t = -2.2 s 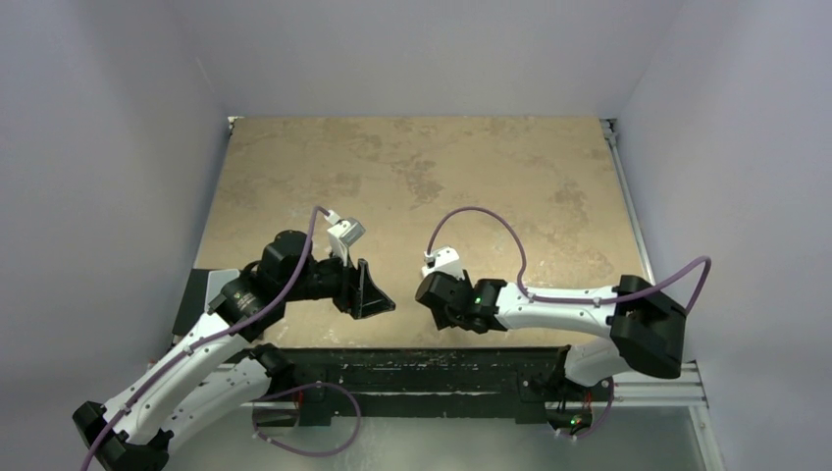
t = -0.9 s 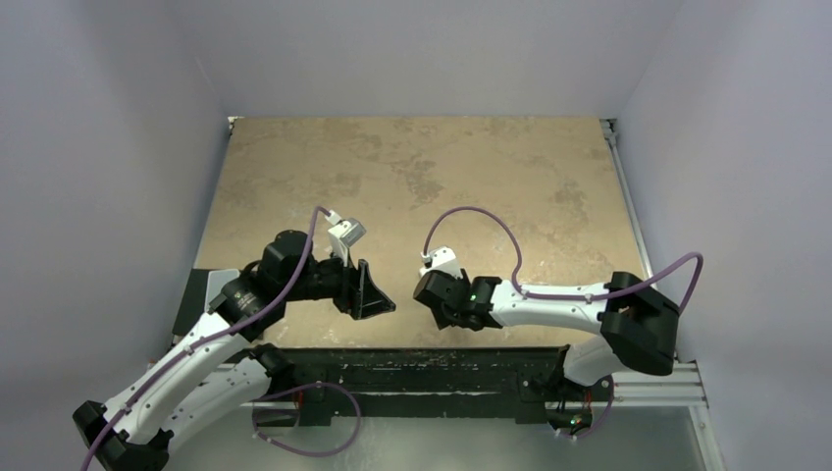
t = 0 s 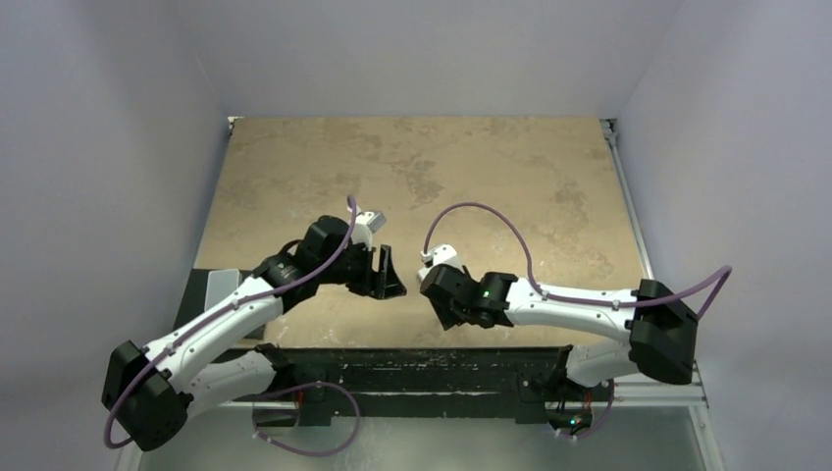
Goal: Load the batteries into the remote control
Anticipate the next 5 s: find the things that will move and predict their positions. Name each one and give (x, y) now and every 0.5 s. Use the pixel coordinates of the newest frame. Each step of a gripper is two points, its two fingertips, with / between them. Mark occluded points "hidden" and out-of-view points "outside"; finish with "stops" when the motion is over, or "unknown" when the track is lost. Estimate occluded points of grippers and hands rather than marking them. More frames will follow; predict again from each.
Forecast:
robot's left gripper: (386, 284)/(405, 290) (392, 268)/(413, 275) (388, 267)/(409, 276) stops

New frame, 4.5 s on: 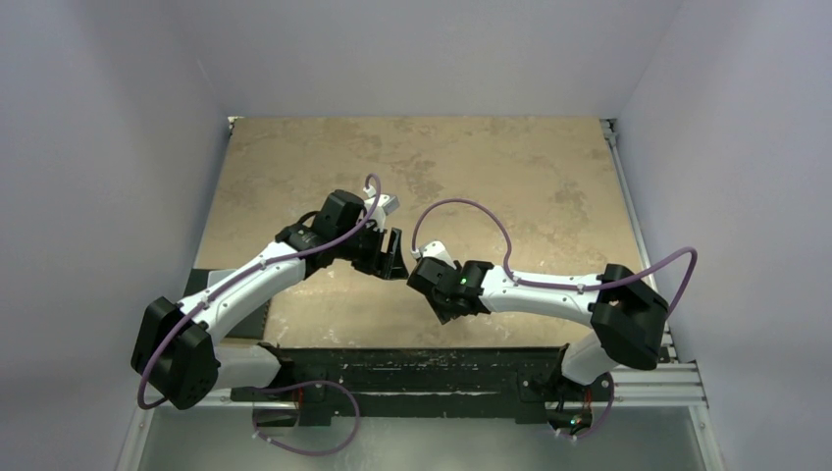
robot's right gripper: (447, 309)/(464, 298) (446, 311)/(463, 300) (447, 310)/(464, 299) (447, 312)/(464, 301) (445, 313)/(462, 302) (445, 314)/(462, 304) (441, 316)/(461, 306) (436, 312)/(458, 301) (445, 314)/(473, 305) (452, 324)/(477, 316) (446, 321)/(470, 314)

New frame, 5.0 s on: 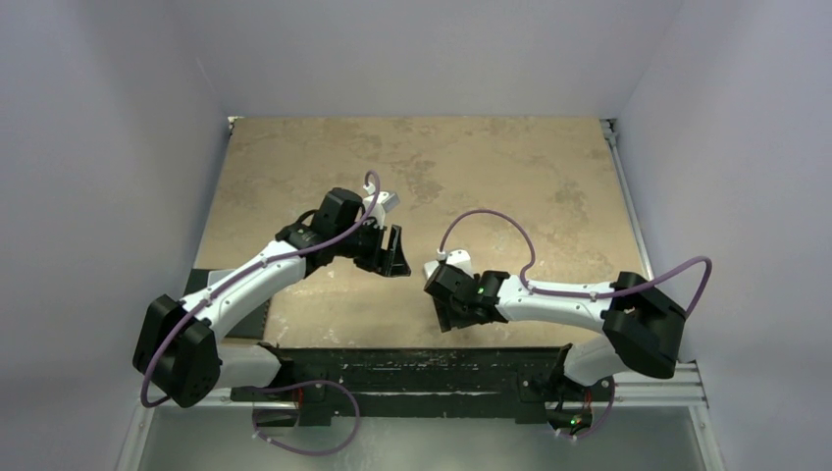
robot's left gripper: (391, 264)/(409, 271) (390, 265)/(409, 271) (390, 265)/(409, 272) (390, 265)/(409, 272) (390, 265)/(409, 272) (391, 265)/(410, 272) (391, 265)/(410, 272) (391, 265)/(410, 272) (391, 265)/(410, 272) (405, 257)/(419, 260) (446, 236)/(456, 238)

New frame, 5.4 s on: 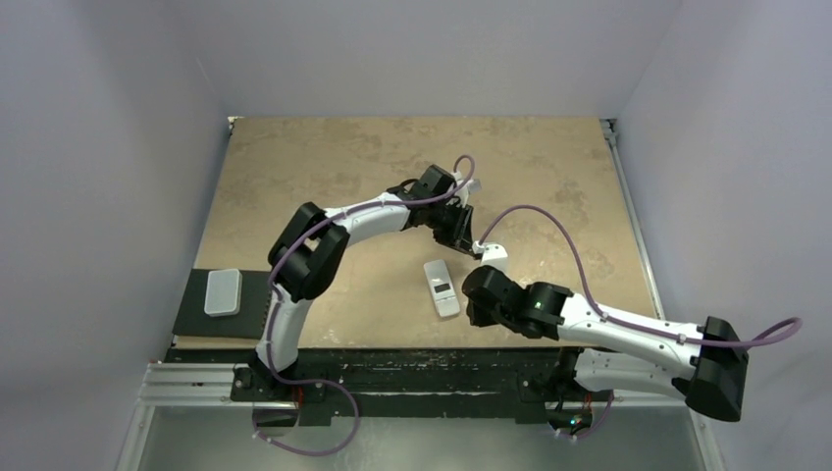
robot's left gripper: (469, 251)/(474, 252) (462, 263)/(463, 263) (455, 266)/(457, 266) (443, 268)/(444, 268) (433, 272)/(434, 272) (427, 276)/(428, 276) (420, 270)/(422, 271) (406, 257)/(408, 257) (398, 272)/(400, 272) stops
robot's right gripper: (468, 310)/(474, 309) (470, 309)/(474, 308) (470, 309)/(475, 309) (471, 311)/(478, 310) (470, 310)/(485, 309) (460, 291)/(477, 291) (454, 270)/(471, 272) (459, 276)/(475, 279) (461, 286)/(476, 288) (459, 288)/(474, 290) (458, 288)/(469, 289)

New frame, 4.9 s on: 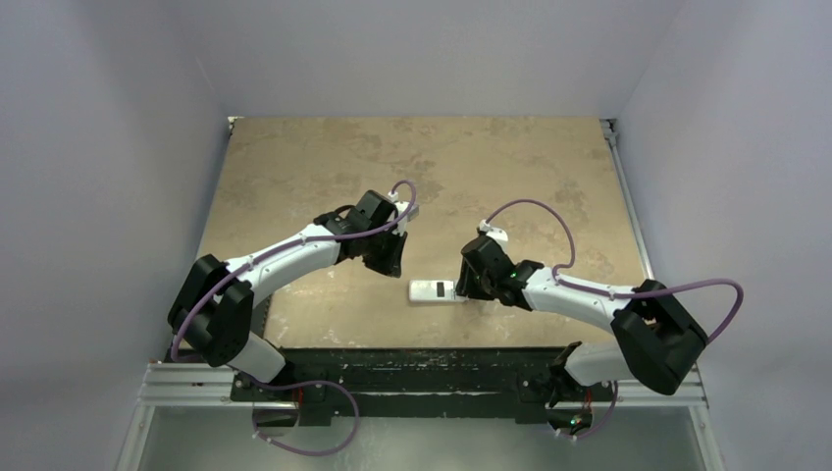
robot's left gripper: (398, 273)/(400, 274) (399, 278)/(401, 278) (399, 290)/(407, 291) (405, 290)/(415, 291) (410, 292)/(415, 293) (411, 293)/(415, 293) (407, 285)/(417, 286) (391, 262)/(404, 264) (370, 251)/(387, 254) (357, 255)/(382, 259) (349, 256)/(385, 263)
robot's right gripper: (457, 288)/(470, 290) (458, 288)/(468, 289) (458, 288)/(468, 289) (457, 288)/(467, 289) (457, 288)/(465, 288) (455, 288)/(464, 289) (459, 285)/(476, 285) (453, 270)/(484, 264) (437, 290)/(460, 263) (444, 298)/(453, 262) (445, 308)/(450, 272)

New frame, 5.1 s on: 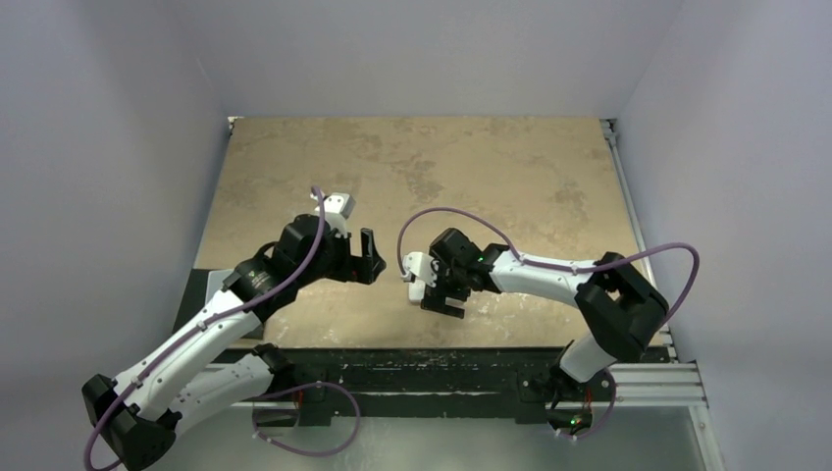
white remote control with red keypad: (437, 291) (435, 290) (433, 289) (429, 287) (430, 304) (428, 324) (425, 332) (421, 325) (420, 319) (421, 309) (430, 291)
robot's left gripper: (348, 256)/(384, 264) (348, 256)/(384, 264) (348, 257)/(384, 264) (355, 259)/(390, 268) (385, 243)/(411, 264) (408, 250)/(413, 289) (410, 287)/(399, 325) (414, 295)/(402, 325) (413, 305)/(410, 312) (417, 295)/(415, 303) (428, 275)/(429, 281)
robot's right gripper: (445, 310)/(450, 275) (444, 306)/(449, 279) (442, 303)/(447, 281) (431, 295)/(441, 274) (428, 308)/(436, 288) (432, 341)/(431, 324) (438, 346)/(428, 334) (432, 337)/(422, 325) (429, 331)/(422, 324) (428, 322)/(424, 310) (444, 283)/(458, 266)

